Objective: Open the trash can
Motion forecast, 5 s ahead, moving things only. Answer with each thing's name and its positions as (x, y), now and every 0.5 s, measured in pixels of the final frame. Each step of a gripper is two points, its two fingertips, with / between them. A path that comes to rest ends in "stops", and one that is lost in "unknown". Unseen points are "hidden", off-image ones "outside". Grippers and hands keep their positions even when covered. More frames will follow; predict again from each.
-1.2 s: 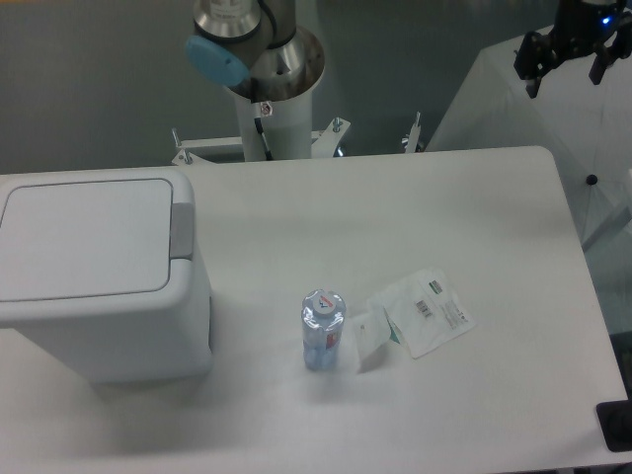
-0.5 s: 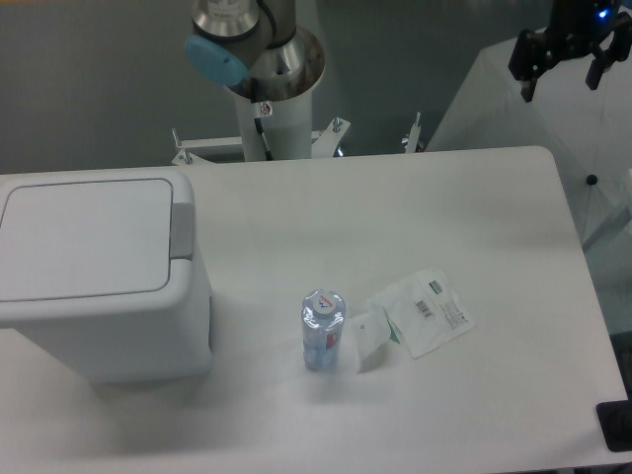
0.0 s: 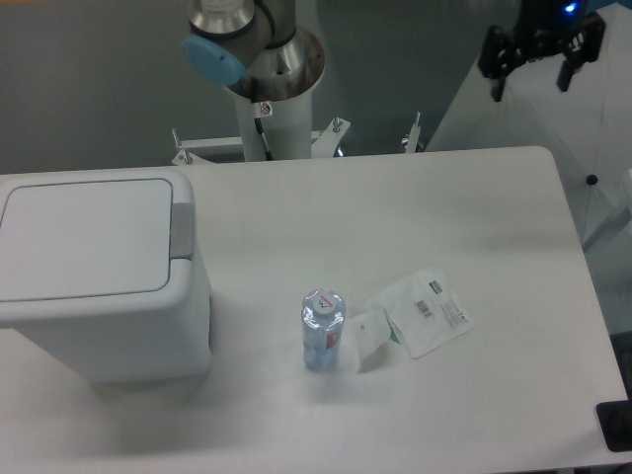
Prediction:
white trash can lid: (85, 238) (85, 238) (85, 238) (85, 238) (85, 238) (85, 238) (85, 238) (85, 238) (85, 238) (85, 238) (67, 233)
gripper: (561, 87)/(499, 97) (494, 107)/(436, 122) (427, 140)/(377, 147) (363, 178)/(302, 173) (313, 205)/(250, 197) (282, 224)/(218, 215) (269, 239)/(205, 228) (258, 242)/(193, 231) (259, 245)/(194, 234) stops

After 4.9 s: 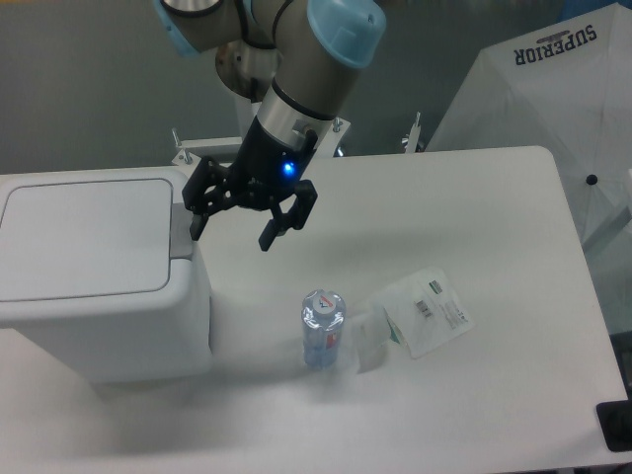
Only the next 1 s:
white trash can lid: (85, 238) (6, 217) (7, 227)

